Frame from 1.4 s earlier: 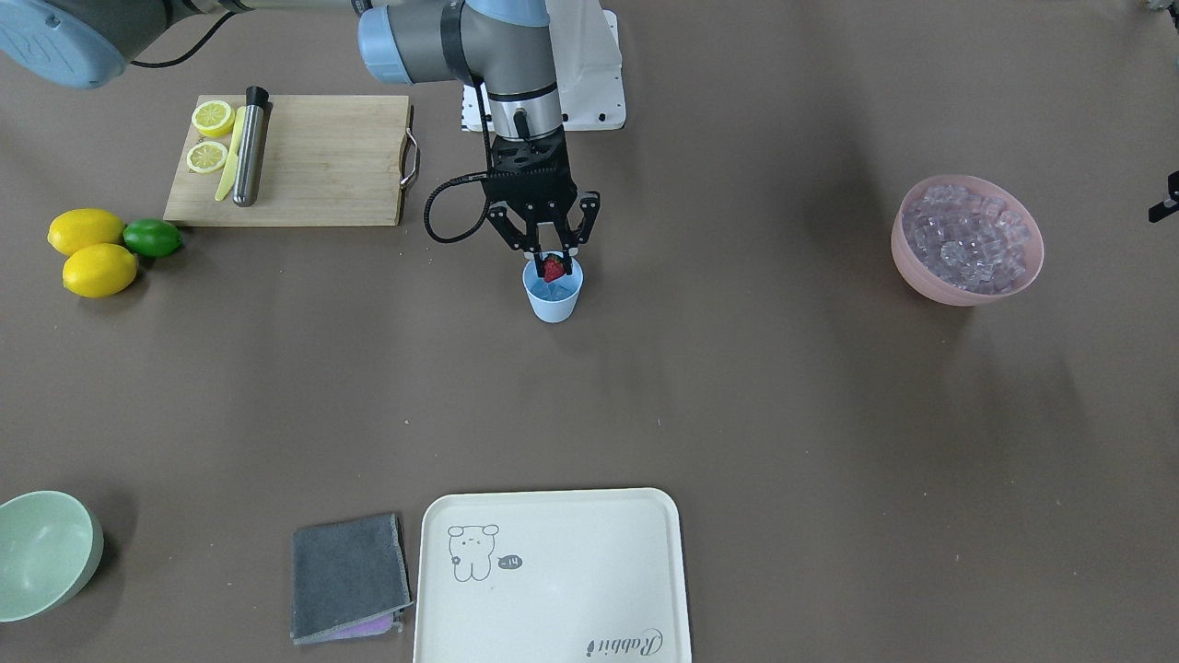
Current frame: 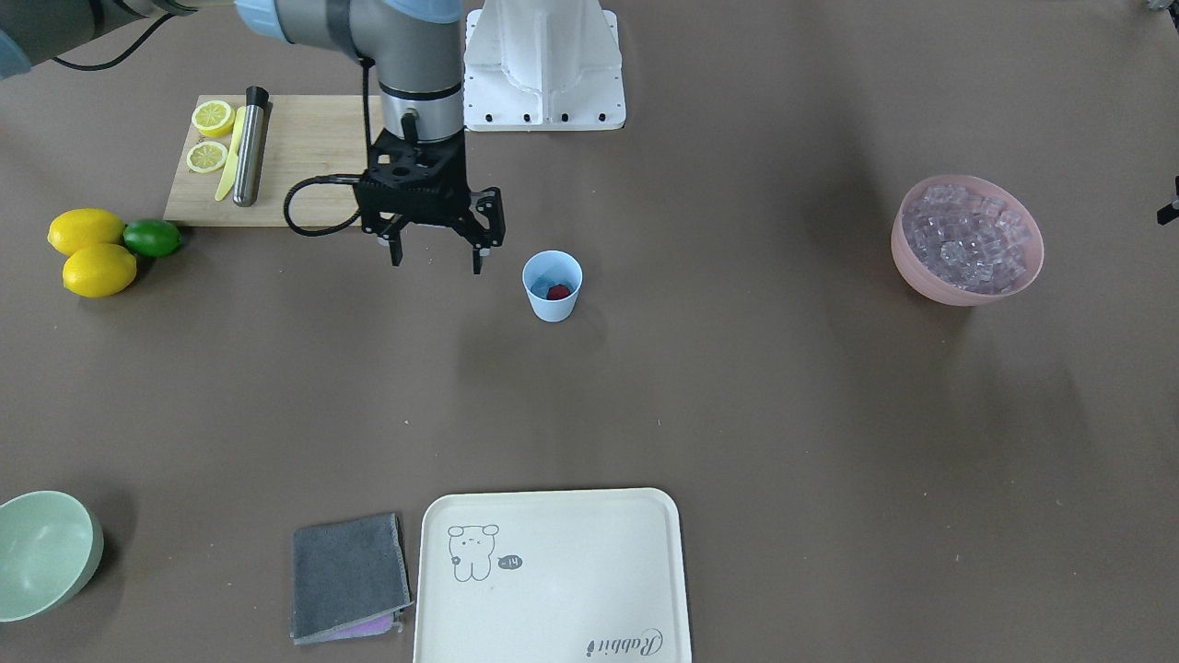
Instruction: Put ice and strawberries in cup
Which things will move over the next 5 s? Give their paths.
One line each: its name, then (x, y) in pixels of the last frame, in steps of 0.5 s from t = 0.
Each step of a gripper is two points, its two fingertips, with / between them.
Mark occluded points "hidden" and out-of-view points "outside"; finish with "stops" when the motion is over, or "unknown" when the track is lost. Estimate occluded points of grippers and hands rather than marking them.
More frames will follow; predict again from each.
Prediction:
robot's left gripper: outside/(1160, 221) outside outside outside outside outside outside outside stops
robot's right gripper: (477, 272)/(404, 265) (289, 294)/(202, 292) outside outside outside outside outside outside outside outside outside

